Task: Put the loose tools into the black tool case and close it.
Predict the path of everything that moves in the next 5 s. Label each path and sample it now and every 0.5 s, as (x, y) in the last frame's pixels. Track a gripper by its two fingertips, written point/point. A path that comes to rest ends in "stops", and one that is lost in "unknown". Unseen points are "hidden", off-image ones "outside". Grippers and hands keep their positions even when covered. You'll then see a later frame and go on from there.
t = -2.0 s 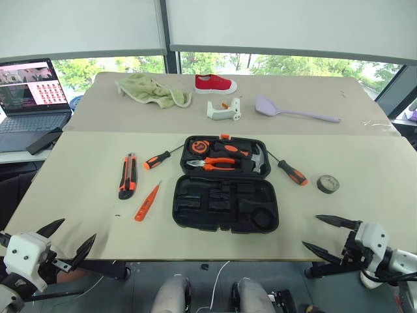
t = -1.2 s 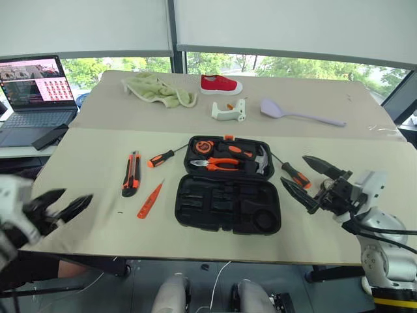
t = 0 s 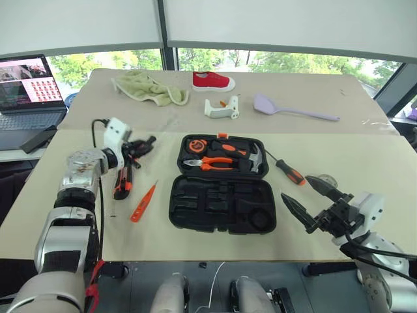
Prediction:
black and orange screwdriver: (145, 144) (212, 174) (213, 181) (212, 183) (216, 184) (213, 184) stops
black and orange screwdriver: (287, 169) (288, 169) (288, 169) (287, 169) (291, 171) (287, 169) (287, 169) (288, 162) (286, 155) (248, 179) (233, 189)
left gripper: (147, 142)/(153, 147) (203, 170)/(205, 175) (207, 179)/(207, 184) (220, 176)/(218, 179) (222, 181)/(220, 185) (201, 155)/(197, 175) (159, 173)/(169, 200) (162, 174)/(174, 200) (163, 171)/(176, 197) (156, 184)/(169, 211) (153, 188)/(166, 216)
right gripper: (305, 176)/(281, 193) (307, 177)/(287, 203) (306, 181)/(286, 205) (304, 185)/(284, 209) (305, 185)/(284, 208) (341, 202)/(316, 217) (334, 166)/(312, 183) (311, 164)/(299, 175) (297, 160)/(292, 167) (263, 176)/(261, 187) (246, 183)/(246, 194)

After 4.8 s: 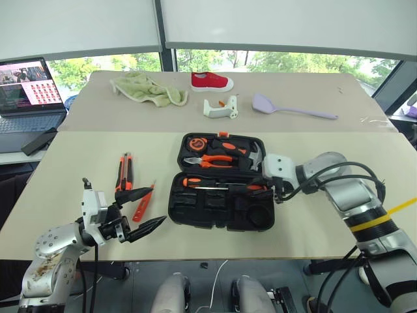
orange voltage tester pen: (144, 202) (143, 203) (143, 203) (141, 204) (140, 205) (141, 204) (143, 202) (144, 194) (172, 195) (200, 199) (200, 196)
left gripper: (153, 189)/(166, 217) (153, 187)/(166, 214) (153, 185)/(167, 212) (152, 182)/(166, 209) (77, 205)/(103, 221) (103, 206)/(126, 221) (132, 201)/(151, 210) (140, 192)/(151, 198) (168, 191)/(173, 199) (194, 193)/(197, 204) (200, 187)/(201, 194)
right gripper: (250, 182)/(249, 195) (241, 184)/(241, 193) (233, 186)/(232, 192) (225, 187)/(224, 190) (267, 182)/(263, 196) (270, 179)/(266, 207) (265, 179)/(262, 213) (269, 178)/(265, 212) (277, 181)/(271, 214) (282, 185)/(275, 217) (283, 186)/(275, 217)

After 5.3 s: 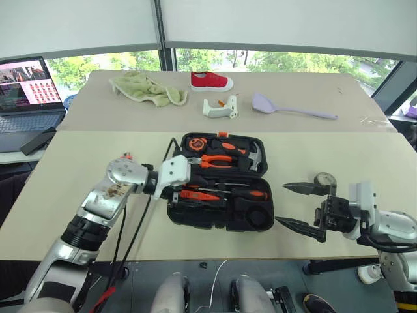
orange and black utility knife: (124, 176) (125, 176) (122, 178) (121, 178) (123, 177) (122, 177) (155, 189) (199, 208) (204, 213) stops
left gripper: (208, 182)/(207, 185) (202, 184)/(201, 188) (170, 181)/(175, 190) (112, 184)/(130, 191) (74, 189)/(101, 187) (109, 174)/(127, 170) (149, 185)/(159, 193) (193, 200)/(197, 219) (199, 207)/(203, 220) (213, 210)/(212, 214) (200, 201)/(199, 206)
right gripper: (283, 185)/(275, 217) (281, 187)/(274, 220) (285, 186)/(275, 216) (282, 181)/(272, 210) (271, 175)/(262, 205) (265, 168)/(257, 200) (272, 175)/(264, 207) (281, 187)/(275, 219) (284, 190)/(275, 223) (285, 190)/(275, 221) (291, 192)/(280, 221)

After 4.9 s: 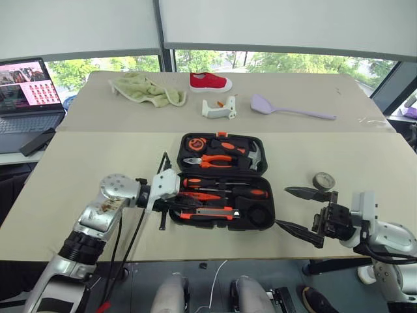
black and orange screwdriver: (212, 183) (211, 184) (209, 184) (209, 185) (210, 185) (210, 185) (210, 185) (211, 185) (212, 186) (208, 188) (210, 197)
black and orange screwdriver: (237, 192) (235, 192) (234, 192) (233, 193) (234, 193) (234, 193) (234, 193) (235, 193) (237, 195) (234, 197) (236, 205)
orange voltage tester pen: (201, 196) (200, 197) (199, 197) (198, 198) (199, 198) (198, 198) (199, 198) (200, 199) (201, 200) (197, 203) (199, 213)
orange and black utility knife: (207, 213) (206, 214) (206, 214) (206, 215) (207, 215) (207, 215) (207, 216) (208, 216) (209, 217) (206, 220) (208, 231)
roll of black tape: (324, 181) (322, 181) (320, 180) (319, 179) (319, 179) (301, 183) (248, 220) (261, 213) (261, 218) (258, 220) (263, 229)
black tool case: (222, 182) (221, 182) (220, 183) (219, 183) (220, 183) (220, 183) (220, 183) (222, 184) (222, 185) (219, 187) (221, 195)
left gripper: (203, 203)/(202, 206) (187, 194)/(189, 206) (171, 185)/(176, 206) (165, 179)/(172, 208) (194, 180)/(199, 214) (187, 187)/(194, 222) (177, 202)/(179, 237) (175, 204)/(179, 239) (149, 179)/(161, 203) (167, 177)/(168, 180) (176, 185)/(177, 190)
right gripper: (284, 189)/(275, 220) (317, 202)/(301, 225) (351, 215)/(327, 230) (363, 208)/(337, 221) (325, 171)/(311, 187) (302, 183)/(298, 191) (250, 223)/(245, 233) (263, 214)/(259, 224) (261, 197)/(264, 223) (266, 183)/(266, 186) (263, 186)/(262, 191)

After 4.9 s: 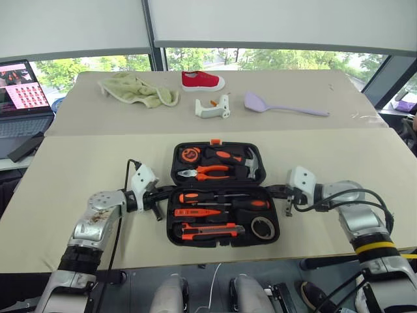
black tool case: (222, 195) (221, 196) (220, 198) (222, 198) (223, 196) (220, 183) (220, 217) (222, 217) (222, 197) (222, 190) (223, 186)
left gripper: (177, 187)/(177, 192) (173, 177)/(174, 181) (175, 170)/(175, 173) (188, 166)/(188, 170) (180, 160)/(180, 165) (167, 153)/(169, 157) (149, 205)/(158, 221) (150, 182)/(152, 186) (167, 194)/(168, 198) (202, 191)/(202, 194) (235, 185)/(235, 188)
right gripper: (262, 188)/(262, 193) (265, 179)/(265, 182) (264, 166)/(264, 170) (260, 162)/(260, 167) (264, 159)/(264, 164) (270, 153)/(270, 158) (279, 226)/(278, 239) (276, 251)/(276, 254) (258, 215)/(258, 219) (262, 209)/(262, 212) (271, 209)/(271, 211)

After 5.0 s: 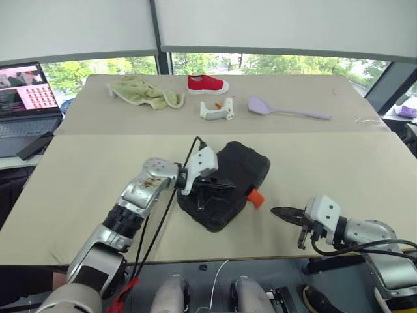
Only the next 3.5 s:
left gripper: (235, 185)/(235, 188) (235, 185)/(235, 188) (235, 185)/(235, 188) (235, 185)/(235, 188) (233, 185)/(233, 188) (231, 185)/(231, 188) (194, 182)/(200, 194) (158, 179)/(169, 200)
right gripper: (271, 209)/(271, 211) (263, 208)/(263, 211) (255, 207)/(255, 210) (247, 206)/(247, 209) (247, 200)/(247, 203) (246, 196)/(245, 199) (264, 197)/(260, 205) (281, 198)/(275, 211)

